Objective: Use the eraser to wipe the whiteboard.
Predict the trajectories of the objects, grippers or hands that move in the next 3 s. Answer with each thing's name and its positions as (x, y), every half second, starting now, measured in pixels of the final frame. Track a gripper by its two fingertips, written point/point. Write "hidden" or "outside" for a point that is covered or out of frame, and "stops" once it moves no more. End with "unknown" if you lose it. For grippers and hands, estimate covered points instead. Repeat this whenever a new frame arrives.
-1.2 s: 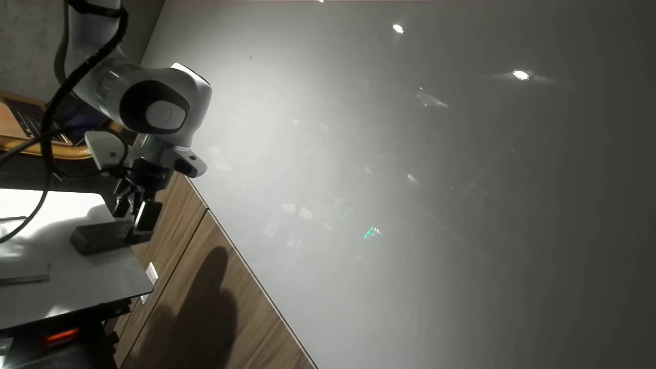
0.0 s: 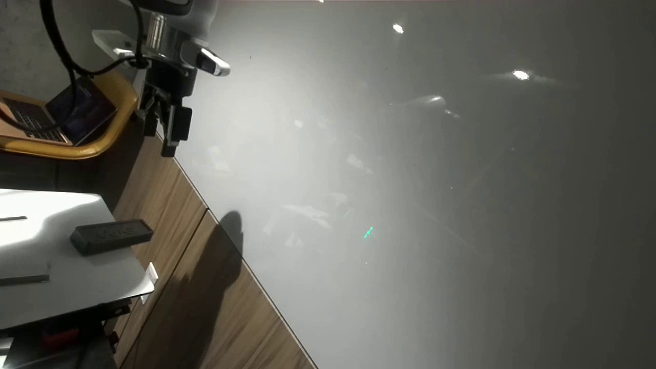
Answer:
gripper: (167, 157)/(149, 138) (171, 143)/(152, 125) stops

